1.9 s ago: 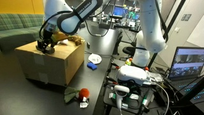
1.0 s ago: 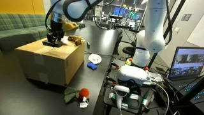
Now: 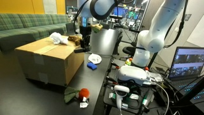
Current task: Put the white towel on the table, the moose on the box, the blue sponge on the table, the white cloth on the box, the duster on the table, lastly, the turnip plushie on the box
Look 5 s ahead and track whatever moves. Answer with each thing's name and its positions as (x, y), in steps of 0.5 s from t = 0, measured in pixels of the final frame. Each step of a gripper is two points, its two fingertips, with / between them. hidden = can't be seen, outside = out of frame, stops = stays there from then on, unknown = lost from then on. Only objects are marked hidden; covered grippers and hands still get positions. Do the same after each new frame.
black duster block: (82, 50) (87, 63) (90, 73) (91, 78) (87, 82) (86, 82) stops
gripper: (87, 49)/(84, 52) (94, 61)/(92, 65) (94, 71)/(92, 76) (94, 77)/(93, 82) (91, 80)/(88, 85) (89, 76)/(86, 82) (88, 77)/(83, 86) (87, 82)/(81, 90) (90, 89)/(86, 100) (88, 89)/(83, 99) (88, 91)/(83, 100)

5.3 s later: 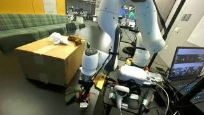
red turnip plushie with green leaves: (78, 96) (79, 96) (79, 97) (75, 90) (63, 74) (53, 47) (53, 34) (49, 45) (47, 49) (49, 47) (51, 46)
gripper: (88, 94)/(84, 100) (86, 96)/(85, 98) (86, 96)/(86, 97) (83, 89)/(83, 90) (70, 74)/(69, 74) (57, 46)/(56, 46) (60, 33)/(59, 33) (56, 49)/(55, 49) (54, 50)/(53, 51) (57, 46)/(56, 46) (57, 47)/(56, 47)

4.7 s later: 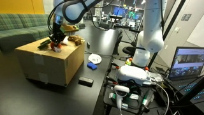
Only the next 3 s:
gripper: (58, 46)/(57, 46) (57, 46)/(54, 47) (59, 41)/(50, 42) (72, 30)/(64, 31) (86, 26)/(80, 26) (92, 31)/(86, 31) (90, 36)/(85, 37)

